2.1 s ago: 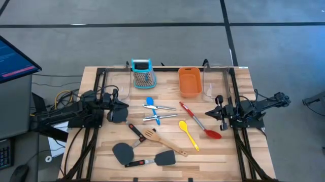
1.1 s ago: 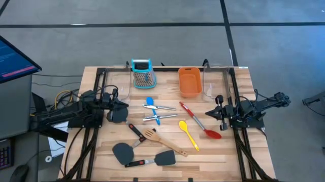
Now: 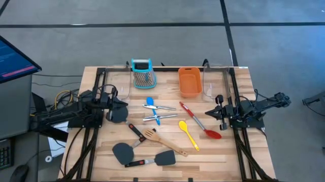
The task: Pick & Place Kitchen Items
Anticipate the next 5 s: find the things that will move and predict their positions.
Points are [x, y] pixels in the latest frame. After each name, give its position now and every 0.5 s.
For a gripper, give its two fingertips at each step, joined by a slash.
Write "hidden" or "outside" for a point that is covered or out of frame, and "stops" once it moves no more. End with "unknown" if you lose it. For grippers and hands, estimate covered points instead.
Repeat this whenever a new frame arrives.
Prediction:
robot's right gripper: [205, 113]/[205, 113] [205, 113]/[205, 113] [205, 113]/[205, 113] [205, 113]/[205, 113] [205, 113]/[205, 113] [207, 108]/[207, 108] [208, 102]/[208, 102] [205, 98]/[205, 98] [204, 96]/[204, 96] [200, 98]/[200, 98] [197, 107]/[201, 103]

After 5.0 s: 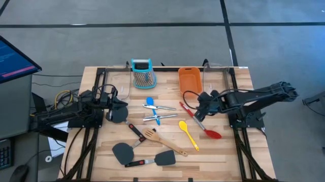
red slotted spoon: [201, 121] [201, 121] [201, 121] [201, 121] [201, 121] [200, 121] [198, 121] [197, 121] [196, 110] [202, 83] [211, 69]
robot's right gripper: [197, 107]/[201, 103] [196, 114]/[201, 109] [195, 119]/[199, 115] [192, 121]/[195, 117] [194, 121]/[197, 118] [195, 120]/[196, 119] [195, 120]/[196, 119] [192, 120]/[193, 119] [188, 108]/[189, 106] [200, 76]/[202, 75] [209, 64]/[211, 63]

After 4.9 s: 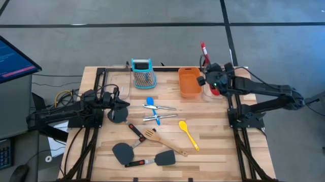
red slotted spoon: [210, 70] [213, 67] [213, 70] [213, 73] [214, 76] [215, 78] stops
robot's right gripper: [208, 66]/[210, 65] [212, 62]/[214, 61] [211, 67]/[213, 66] [209, 68]/[211, 67] [210, 72]/[212, 71] [212, 76]/[214, 75] [210, 76]/[216, 73] [202, 75]/[208, 71] [199, 91]/[199, 91] [192, 97]/[192, 97] [197, 93]/[197, 93]

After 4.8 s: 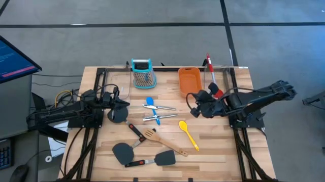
robot's right gripper: [193, 94]/[193, 94] [202, 93]/[202, 93] [203, 94]/[203, 94] [197, 103]/[198, 103] [189, 107]/[189, 107] [185, 113]/[185, 113] [185, 123]/[185, 123] [186, 132]/[187, 131] [187, 134]/[190, 131] stops

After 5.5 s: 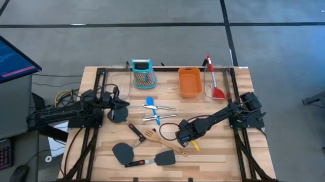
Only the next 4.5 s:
yellow spoon: [189, 135] [190, 134] [189, 134] [186, 129] [184, 117] [197, 97] [210, 77] [216, 77] [218, 79] [219, 82]
robot's right gripper: [188, 134]/[189, 132] [188, 133]/[189, 133] [188, 134]/[189, 133] [184, 132]/[184, 132] [183, 113]/[183, 113] [200, 85]/[200, 84] [210, 70]/[210, 70] [214, 76]/[215, 76] [218, 78]/[218, 78] [216, 79]/[219, 79]

